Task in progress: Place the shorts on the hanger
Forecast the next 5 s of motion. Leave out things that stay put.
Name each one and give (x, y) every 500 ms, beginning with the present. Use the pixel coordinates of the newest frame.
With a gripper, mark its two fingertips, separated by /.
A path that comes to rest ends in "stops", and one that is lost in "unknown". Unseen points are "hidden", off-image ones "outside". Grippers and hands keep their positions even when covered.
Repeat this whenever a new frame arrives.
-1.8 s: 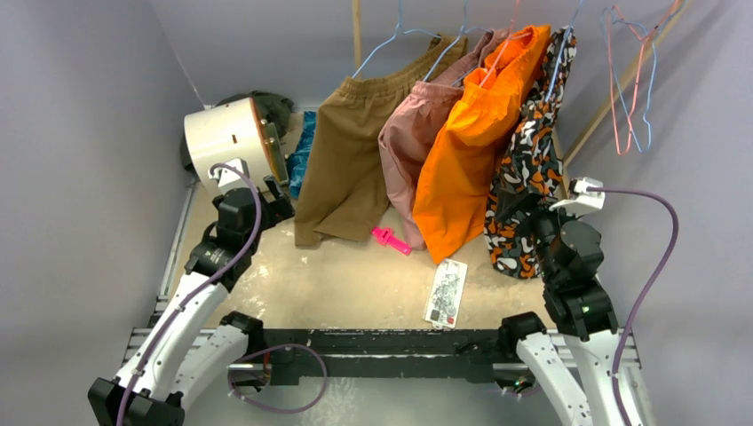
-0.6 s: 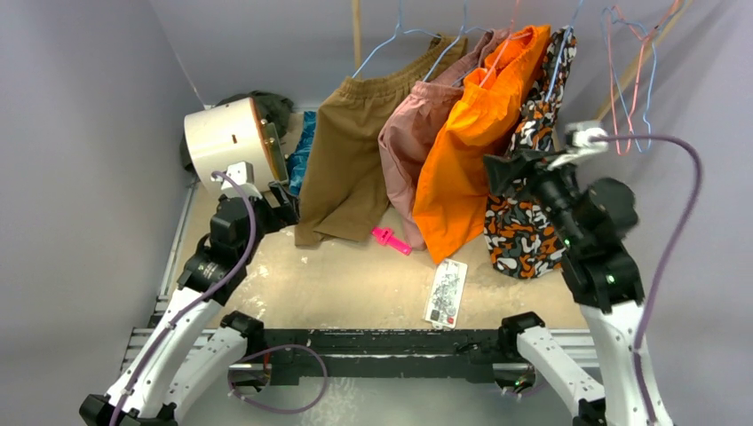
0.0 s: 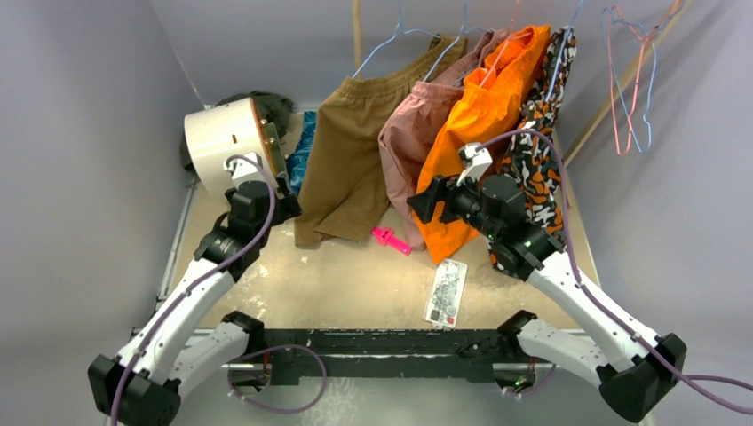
blue patterned shorts: (311, 159) (311, 159) (311, 159) (311, 159) (311, 159) (311, 159) (311, 159) (313, 164) (311, 170) (302, 175) (285, 180)
robot's left gripper: (263, 205)/(293, 196) (272, 199)/(293, 180) (280, 196)/(293, 178) (297, 191)/(307, 179) (296, 195)/(311, 180) (295, 190)/(308, 178) (297, 185)/(300, 182) (295, 173)/(295, 173) (287, 174)/(287, 174) (263, 173)/(264, 172) (244, 145)/(244, 144)
robot's right gripper: (409, 199)/(434, 192) (381, 210)/(404, 202) (400, 208)/(424, 200) (408, 214)/(433, 206) (408, 215)/(433, 207) (411, 218)/(436, 211) (414, 218)/(439, 211) (413, 223)/(439, 216) (420, 223)/(446, 216) (428, 226)/(455, 219) (426, 224)/(454, 216)

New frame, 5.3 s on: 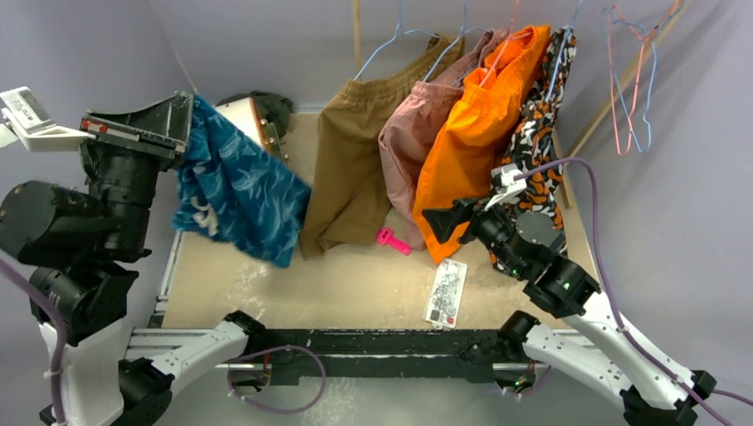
blue patterned shorts: (238, 188) (315, 228) (374, 240) (380, 253) stops
robot's left gripper: (193, 89)/(193, 89) (337, 86)/(338, 85) (364, 184)/(364, 184) (422, 240)/(422, 240) (402, 245)/(426, 256) (326, 221)/(353, 222) (307, 228)/(333, 225) (297, 230)/(323, 226) (297, 235)/(322, 231) stops
robot's right gripper: (424, 210)/(451, 200) (429, 204)/(456, 192) (434, 211)/(462, 201) (453, 213)/(484, 206) (457, 215)/(488, 210) (412, 228)/(437, 222) (373, 251)/(399, 242) (402, 252)/(407, 250) (416, 234)/(433, 230) (387, 249)/(399, 243) (387, 252)/(397, 247)

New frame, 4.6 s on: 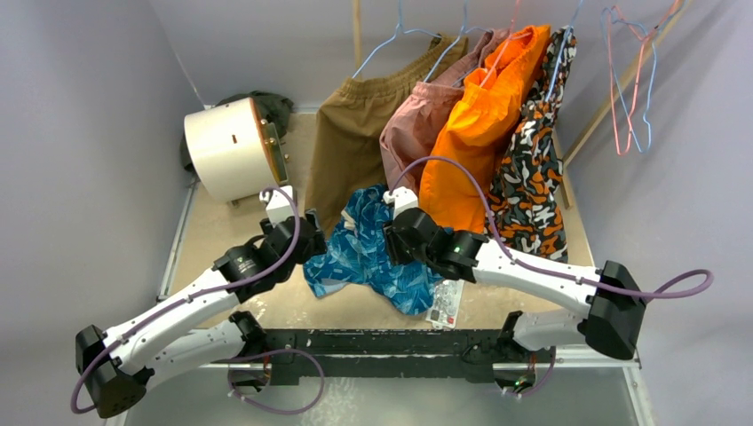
robot's right gripper: (387, 249)/(397, 244) (388, 253)/(397, 248) (414, 237)/(414, 237) (423, 222)/(439, 218) (359, 271)/(371, 262) (367, 298)/(386, 286) (378, 297)/(398, 290) (392, 286)/(395, 285) (380, 281)/(400, 275) (377, 273)/(397, 267) (360, 277)/(378, 269)

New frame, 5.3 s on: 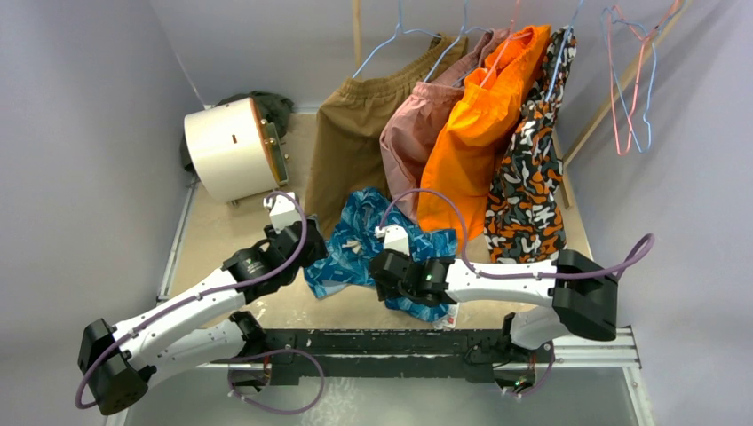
robot's left gripper: (297, 244)/(321, 240) (297, 245)/(321, 240) (298, 245)/(321, 240) (304, 239)/(328, 236) (329, 213)/(353, 220) (344, 199)/(365, 214) (362, 206)/(368, 211) (343, 198)/(343, 198) (313, 212)/(314, 212) (329, 239)/(329, 239) (332, 231)/(333, 231)
robot's right gripper: (380, 286)/(397, 279) (385, 289)/(402, 284) (395, 286)/(400, 284) (392, 269)/(392, 269) (402, 273)/(402, 273) (406, 273)/(406, 273) (406, 273)/(406, 273) (390, 259)/(390, 259) (384, 187)/(384, 187) (393, 237)/(408, 232) (379, 274)/(406, 262)

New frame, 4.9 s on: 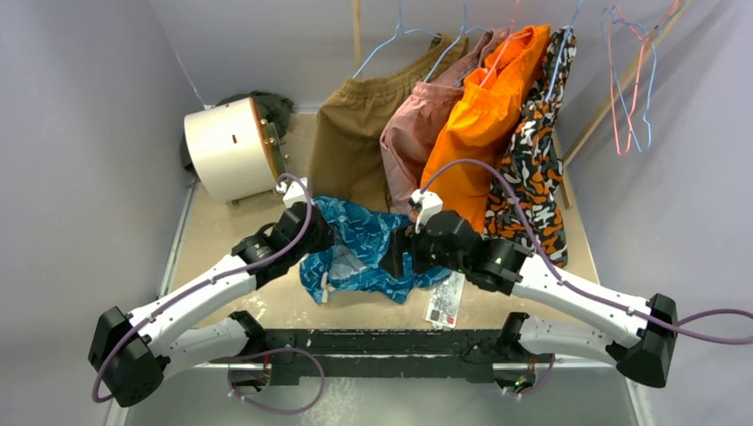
robot's left gripper: (332, 232)/(333, 232) (326, 230)/(327, 229) (322, 231)/(322, 231) (319, 234)/(321, 234) (310, 236)/(331, 236) (313, 225)/(335, 231) (326, 224)/(348, 234) (333, 230)/(339, 233) (305, 214)/(306, 214) (286, 229)/(287, 228) (294, 244)/(294, 244)
robot's right gripper: (381, 264)/(407, 253) (394, 297)/(418, 291) (397, 283)/(410, 282) (414, 250)/(414, 250) (419, 248)/(419, 248) (418, 247)/(418, 247) (417, 246)/(418, 246) (415, 245)/(415, 245) (391, 217)/(391, 217) (378, 207)/(379, 207) (386, 227)/(394, 226)

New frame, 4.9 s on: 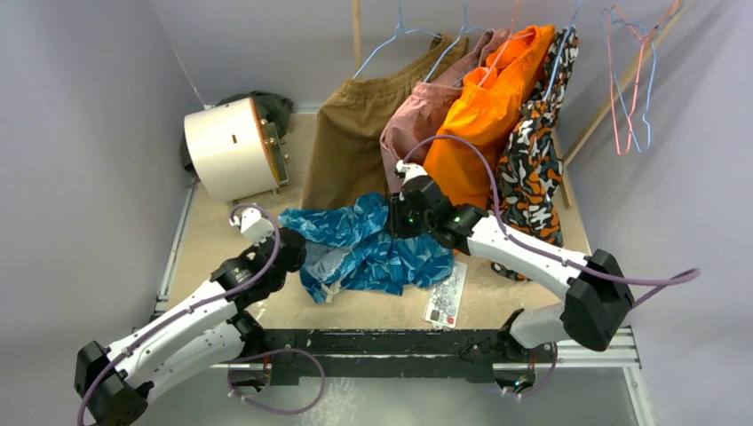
blue patterned shorts: (366, 247) (363, 249) (362, 249) (362, 249) (362, 249) (362, 248) (362, 248) (360, 239) (355, 197) (347, 182) (347, 187)
robot's left gripper: (294, 244)/(294, 244) (294, 244)/(295, 244) (294, 244)/(294, 244) (294, 244)/(294, 244) (293, 245)/(294, 244) (293, 245)/(293, 244) (293, 245)/(294, 245) (289, 240)/(290, 239) (244, 142)/(245, 141) (211, 100)/(212, 99) (199, 87)/(199, 87)
robot's right gripper: (386, 228)/(394, 226) (393, 245)/(405, 241) (391, 244)/(404, 240) (391, 249)/(405, 243) (395, 254)/(407, 250) (390, 240)/(403, 236) (384, 231)/(395, 229) (391, 213)/(391, 213) (456, 109)/(456, 109) (452, 75)/(452, 75) (467, 87)/(467, 87)

